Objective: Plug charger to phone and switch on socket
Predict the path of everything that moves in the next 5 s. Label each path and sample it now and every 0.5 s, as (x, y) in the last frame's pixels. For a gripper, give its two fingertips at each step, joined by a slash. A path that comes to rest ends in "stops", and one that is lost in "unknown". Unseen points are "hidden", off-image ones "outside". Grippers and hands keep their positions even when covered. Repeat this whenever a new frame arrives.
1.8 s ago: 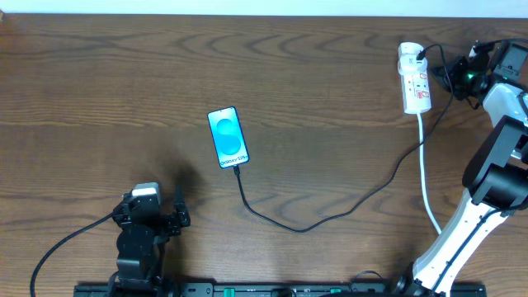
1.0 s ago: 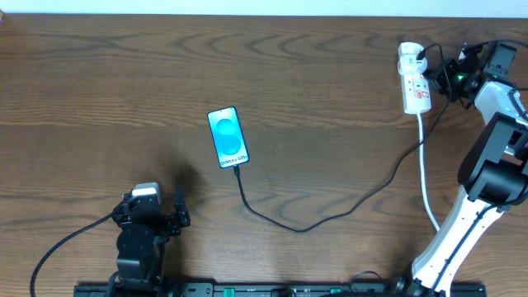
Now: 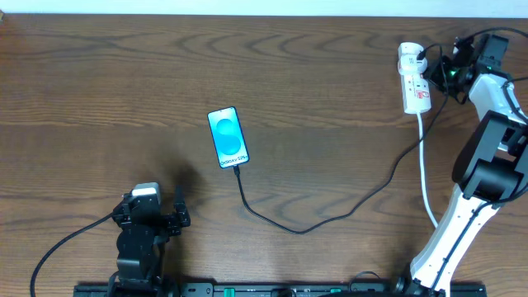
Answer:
robot's right gripper: (424, 74)/(424, 74) (425, 75)/(425, 75) (423, 78)/(423, 78) (424, 77)/(424, 77) (424, 77)/(424, 77) (431, 81)/(431, 81) (437, 76)/(437, 76) (429, 71)/(429, 71) stops

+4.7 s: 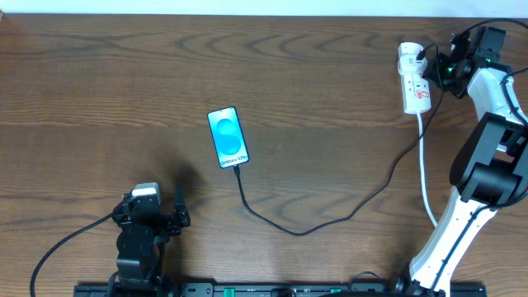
robot's right gripper: (428, 72)/(428, 72) (427, 74)/(427, 74) (426, 73)/(426, 73) (424, 73)/(424, 73) (424, 73)/(424, 73) (420, 76)/(420, 76) (395, 74)/(395, 74) (430, 57)/(430, 57) (438, 75)/(438, 75) (449, 79)/(449, 79) (446, 76)/(446, 76)

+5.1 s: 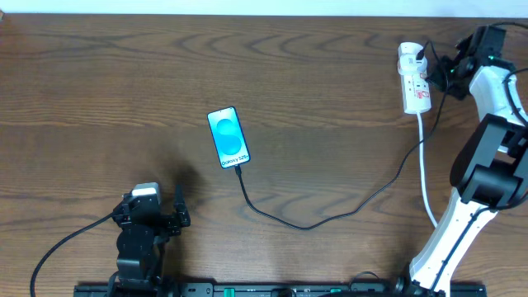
robot's right gripper: (436, 80)/(436, 80) (430, 74)/(430, 74) (429, 71)/(429, 71) (428, 72)/(428, 72) (426, 75)/(426, 75) (425, 74)/(425, 74) (424, 74)/(424, 74) (423, 76)/(423, 76) (423, 75)/(423, 75) (424, 74)/(424, 74) (430, 60)/(430, 60)

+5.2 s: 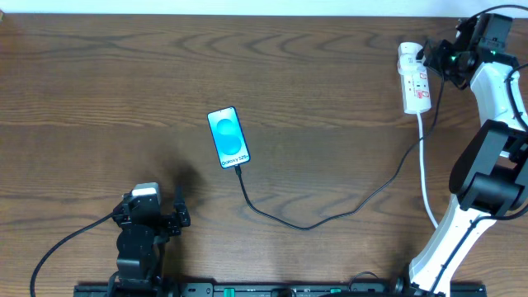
robot's right gripper: (431, 59)/(431, 59) (429, 69)/(429, 69) (428, 72)/(428, 72) (429, 71)/(429, 71) (427, 73)/(427, 73) (426, 73)/(426, 73) (426, 74)/(426, 74) (423, 76)/(423, 76) (426, 68)/(426, 68) (425, 67)/(425, 67) (441, 58)/(441, 58)

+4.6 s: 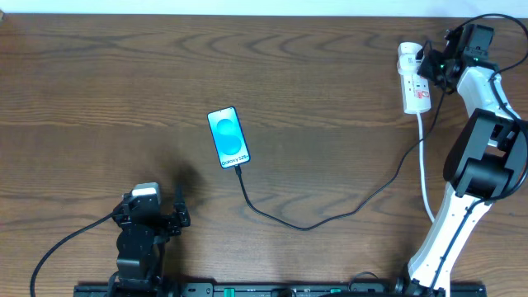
robot's right gripper: (426, 69)/(426, 69) (462, 41)/(462, 41) (473, 67)/(473, 67) (405, 126)/(405, 126) (367, 192)/(410, 192) (366, 203)/(409, 204) (361, 179)/(404, 170) (340, 190)/(378, 168) (344, 189)/(384, 168) stops

